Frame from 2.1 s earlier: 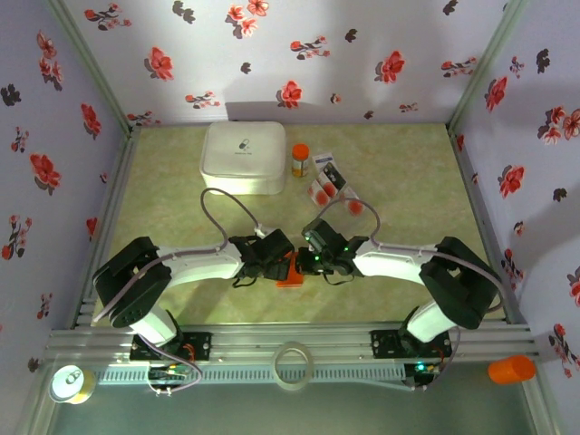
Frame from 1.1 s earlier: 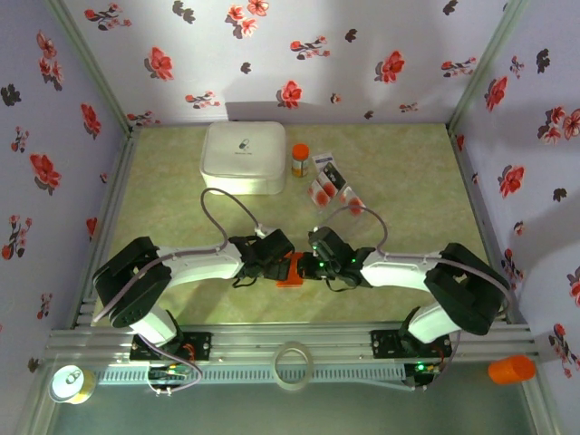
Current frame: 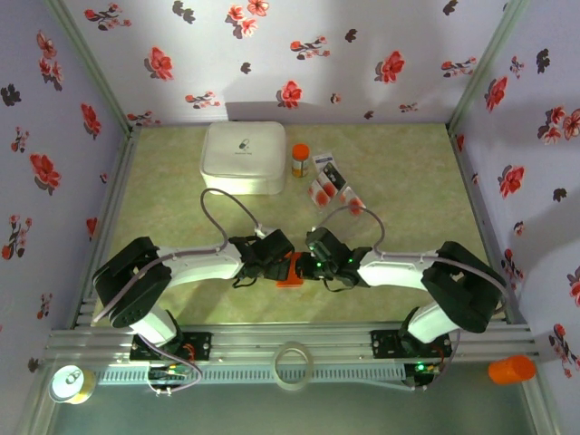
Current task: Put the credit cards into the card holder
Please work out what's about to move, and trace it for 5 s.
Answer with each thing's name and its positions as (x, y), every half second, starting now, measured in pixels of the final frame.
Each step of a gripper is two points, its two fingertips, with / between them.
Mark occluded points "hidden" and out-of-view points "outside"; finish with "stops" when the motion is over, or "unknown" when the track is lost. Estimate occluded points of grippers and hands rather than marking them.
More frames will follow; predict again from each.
robot's right gripper: (298, 268)/(298, 268) (297, 260)/(304, 261) (300, 264)/(310, 265) (299, 266)/(305, 266) stops

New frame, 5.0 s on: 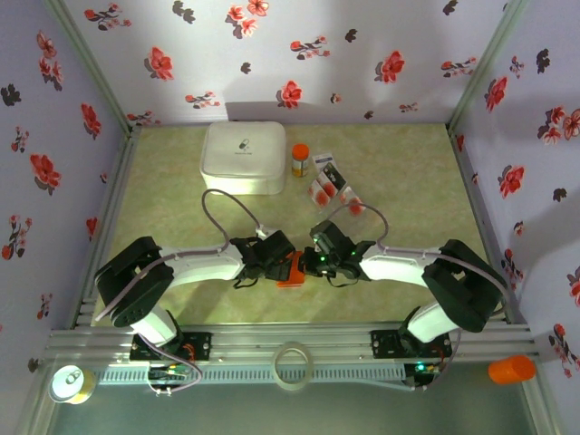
robot's right gripper: (301, 266)/(301, 266) (299, 265)/(300, 265) (299, 266)/(300, 266) (303, 268)/(303, 268) (301, 261)/(302, 261) (302, 264)/(302, 264) (301, 266)/(301, 266) (300, 266)/(301, 266) (300, 265)/(301, 266) (305, 263)/(305, 263) (303, 253)/(310, 256)

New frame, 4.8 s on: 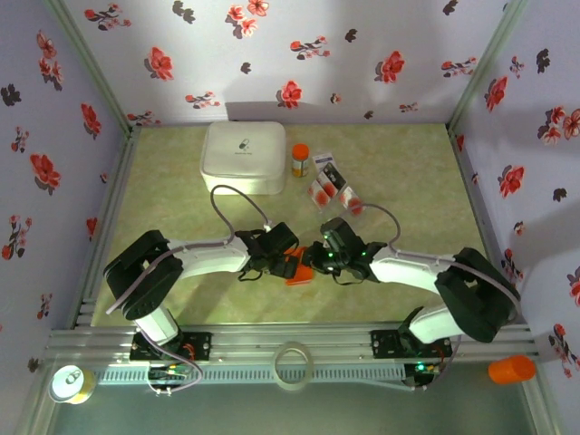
robot's left gripper: (259, 259)/(289, 267) (260, 258)/(290, 266) (261, 256)/(292, 265) (262, 257)/(292, 266) (263, 257)/(293, 267) (263, 257)/(293, 266) (261, 248)/(292, 254) (263, 254)/(293, 264) stops
robot's right gripper: (303, 260)/(307, 261) (313, 251)/(322, 255) (317, 258)/(328, 260) (307, 259)/(319, 260) (310, 262)/(320, 263) (315, 263)/(315, 263) (314, 263)/(315, 263) (313, 258)/(314, 258) (311, 260)/(311, 260) stops

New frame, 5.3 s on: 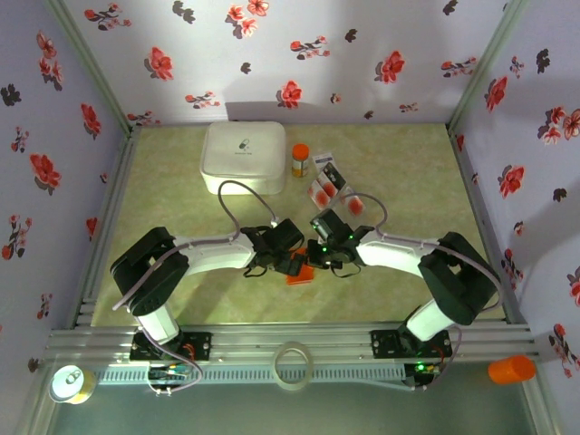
robot's left gripper: (265, 254)/(294, 264) (265, 254)/(294, 264) (264, 255)/(294, 265) (256, 251)/(286, 252) (256, 251)/(287, 255) (257, 250)/(288, 256) (259, 251)/(289, 256) (261, 249)/(291, 255) (259, 255)/(289, 263) stops

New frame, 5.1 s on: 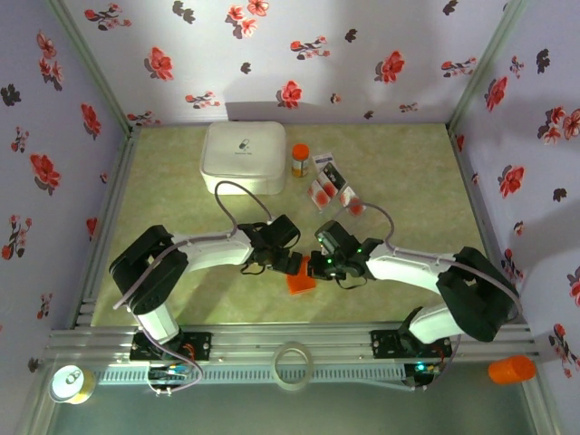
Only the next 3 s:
robot's left gripper: (263, 258)/(293, 266) (264, 258)/(293, 265) (264, 258)/(293, 265) (257, 244)/(288, 250) (178, 194)/(213, 187) (148, 215)/(181, 208) (153, 207)/(185, 202)
robot's right gripper: (310, 272)/(310, 272) (309, 273)/(310, 273) (309, 274)/(310, 274) (299, 255)/(324, 259) (383, 205)/(415, 220) (414, 217)/(445, 230) (400, 206)/(429, 216)

